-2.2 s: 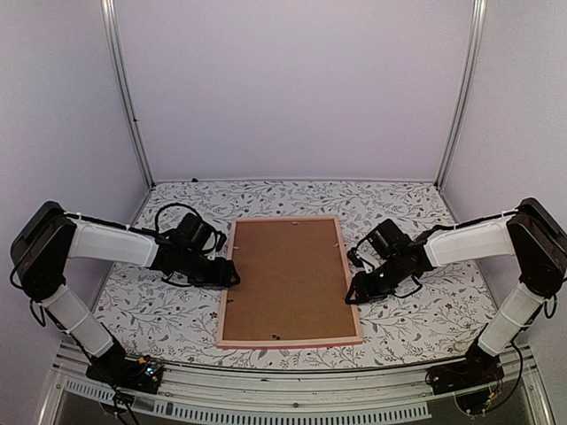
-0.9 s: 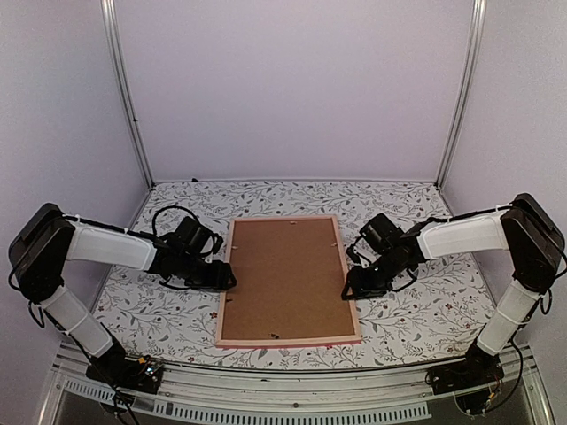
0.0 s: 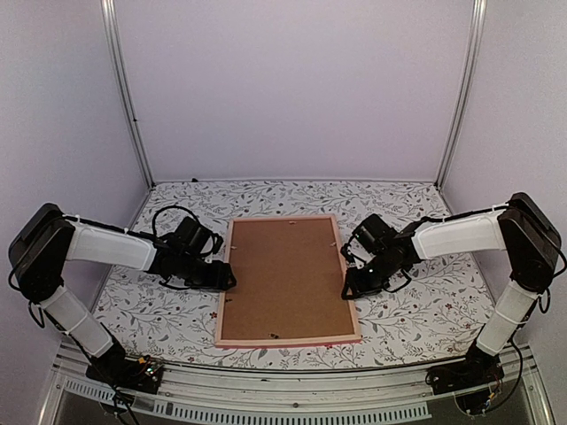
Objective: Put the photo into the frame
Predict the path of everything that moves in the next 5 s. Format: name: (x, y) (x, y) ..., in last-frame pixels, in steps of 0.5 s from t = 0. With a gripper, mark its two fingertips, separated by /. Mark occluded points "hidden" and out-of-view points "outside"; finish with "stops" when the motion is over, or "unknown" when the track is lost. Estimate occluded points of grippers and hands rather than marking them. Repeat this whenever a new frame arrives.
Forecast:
pink picture frame with photo: (286, 278) (286, 278) (284, 278) (282, 278) (288, 282) (292, 284) (292, 284) (292, 276) (291, 262) (288, 269) (287, 274)
robot's left gripper: (216, 283)/(235, 284) (214, 282)/(234, 282) (209, 279)/(232, 280) (204, 274)/(230, 276) (202, 254)/(230, 259) (211, 240)/(239, 248) (225, 229)/(245, 237) (237, 234)/(241, 235) (212, 252)/(216, 252) (205, 285)/(210, 285) (197, 286)/(216, 286)
robot's right gripper: (345, 296)/(352, 295) (341, 297)/(354, 295) (340, 284)/(354, 283) (338, 268)/(342, 268) (340, 262)/(343, 260) (340, 256)/(349, 249) (349, 250)/(362, 244) (360, 252)/(375, 250) (366, 263)/(384, 264) (368, 265)/(387, 267) (362, 272)/(380, 273)

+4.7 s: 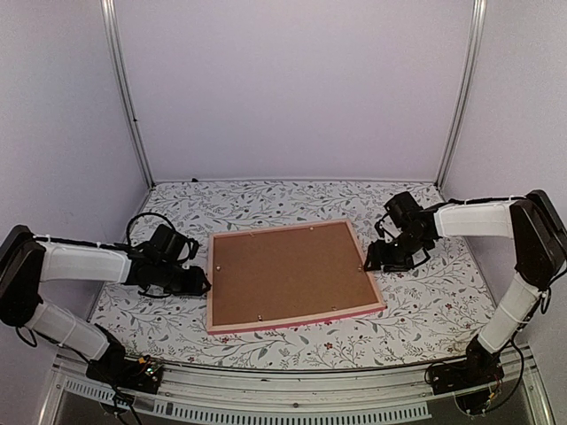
robot's left gripper: (199, 288)/(210, 288) (200, 281)/(222, 281) (207, 276)/(228, 277) (209, 277)/(229, 278) (209, 276)/(230, 277) (209, 276)/(229, 277) (207, 276)/(228, 277) (203, 269)/(226, 270) (203, 266)/(221, 267) (207, 267)/(221, 267) (210, 266)/(218, 266)
robot's right gripper: (365, 268)/(384, 270) (364, 273)/(374, 274) (364, 285)/(377, 286) (355, 276)/(372, 278) (359, 278)/(370, 279) (362, 277)/(370, 278) (360, 277)/(369, 278) (354, 275)/(369, 276) stops

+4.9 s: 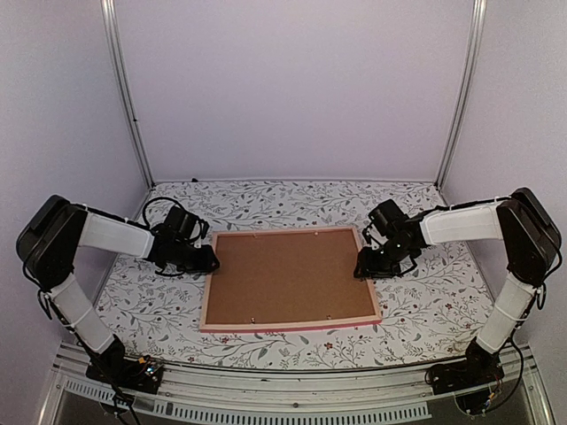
robot's left gripper: (210, 266)/(219, 266) (208, 267)/(222, 266) (205, 269)/(217, 266) (204, 269)/(213, 267) (205, 266)/(210, 265) (200, 265)/(211, 262) (197, 265)/(213, 263) (198, 263)/(213, 263) (197, 264)/(214, 263) (190, 251)/(214, 249) (210, 246)/(231, 249)

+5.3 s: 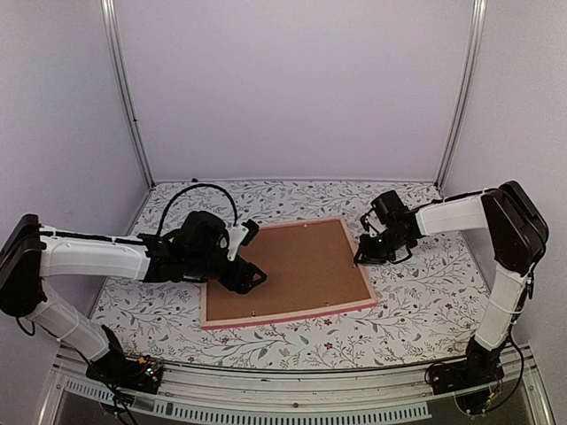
pink picture frame with photo: (282, 271) (285, 268) (286, 268) (284, 267) (279, 264) (279, 263) (279, 260) (278, 257) (278, 255) (278, 253) (274, 251)
robot's left gripper: (246, 265)/(265, 278) (300, 294)/(312, 318) (308, 301)/(314, 316) (310, 304)/(311, 308) (307, 286)/(308, 290) (305, 292)/(306, 296) (302, 281)/(310, 300) (295, 269)/(308, 305) (295, 270)/(301, 289) (296, 269)/(299, 281) (294, 263)/(296, 270)
robot's right gripper: (357, 260)/(362, 260) (360, 252)/(370, 252) (365, 252)/(378, 253) (365, 260)/(381, 261) (361, 261)/(377, 267) (363, 269)/(367, 274) (363, 263)/(366, 268) (364, 254)/(367, 259) (364, 253)/(368, 258) (364, 252)/(369, 259) (366, 247)/(377, 260)

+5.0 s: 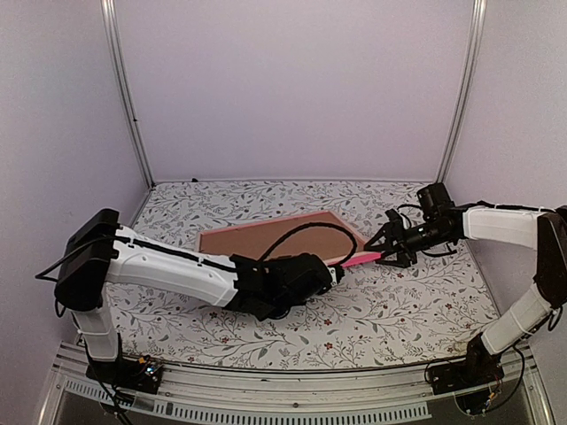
pink picture frame with photo: (274, 251) (266, 228) (267, 166) (264, 190) (277, 228) (289, 245) (300, 254) (304, 262) (304, 266) stops
robot's left gripper: (294, 263)/(296, 270) (291, 219)/(294, 227) (280, 128)/(287, 133) (240, 143)/(245, 141) (246, 190)/(249, 185) (256, 211)/(259, 207) (269, 221)/(272, 213) (269, 239)/(278, 224) (251, 239)/(271, 226) (223, 247)/(251, 242) (214, 309)/(243, 305)
robot's right gripper: (366, 247)/(377, 260) (403, 195)/(414, 208) (402, 200)/(414, 213) (399, 209)/(410, 222) (397, 217)/(407, 230) (394, 230)/(403, 243) (390, 234)/(401, 247) (386, 212)/(398, 222) (372, 212)/(386, 220) (364, 211)/(380, 217) (360, 214)/(376, 219)

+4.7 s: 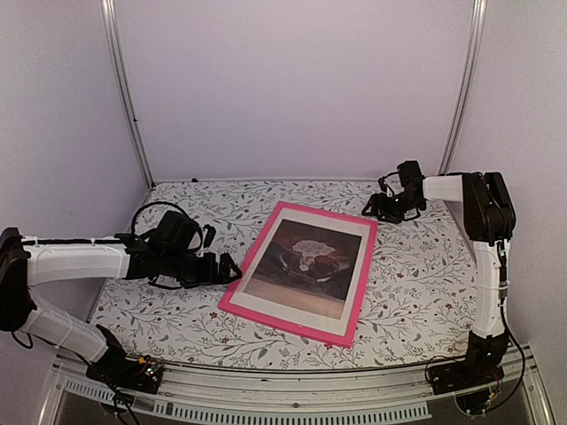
pink picture frame with photo: (304, 267) (304, 267) (306, 267) (299, 263) (292, 258) (283, 258) (277, 261) (279, 261) (284, 259) (299, 257) (301, 258)
robot's left gripper: (214, 280)/(242, 275) (215, 318)/(245, 314) (229, 312)/(258, 308) (218, 286)/(245, 275) (226, 232)/(251, 223) (216, 211)/(244, 207) (188, 219)/(219, 216) (195, 282)/(225, 277) (208, 283)/(237, 274) (223, 257)/(250, 249) (242, 231)/(268, 226)
robot's right gripper: (363, 213)/(378, 218) (359, 215)/(374, 219) (361, 219)/(376, 223) (377, 240)/(394, 245) (366, 278)/(385, 282) (329, 317)/(349, 314) (339, 264)/(364, 259) (341, 222)/(364, 220) (339, 230)/(358, 228) (359, 259)/(378, 258) (351, 297)/(371, 297)

